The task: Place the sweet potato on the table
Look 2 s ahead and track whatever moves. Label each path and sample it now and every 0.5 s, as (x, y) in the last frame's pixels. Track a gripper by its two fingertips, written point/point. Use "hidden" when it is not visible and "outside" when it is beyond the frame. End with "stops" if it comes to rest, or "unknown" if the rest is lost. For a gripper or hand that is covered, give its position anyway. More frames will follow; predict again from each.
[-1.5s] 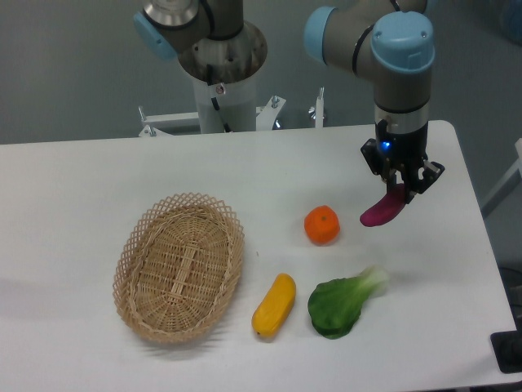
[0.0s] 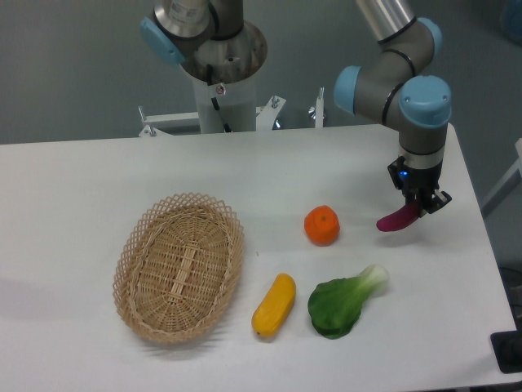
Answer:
gripper: (424, 212)/(415, 205) (414, 211)/(404, 203) (435, 214)/(399, 193) (453, 208)/(409, 192) (475, 178)/(428, 157)

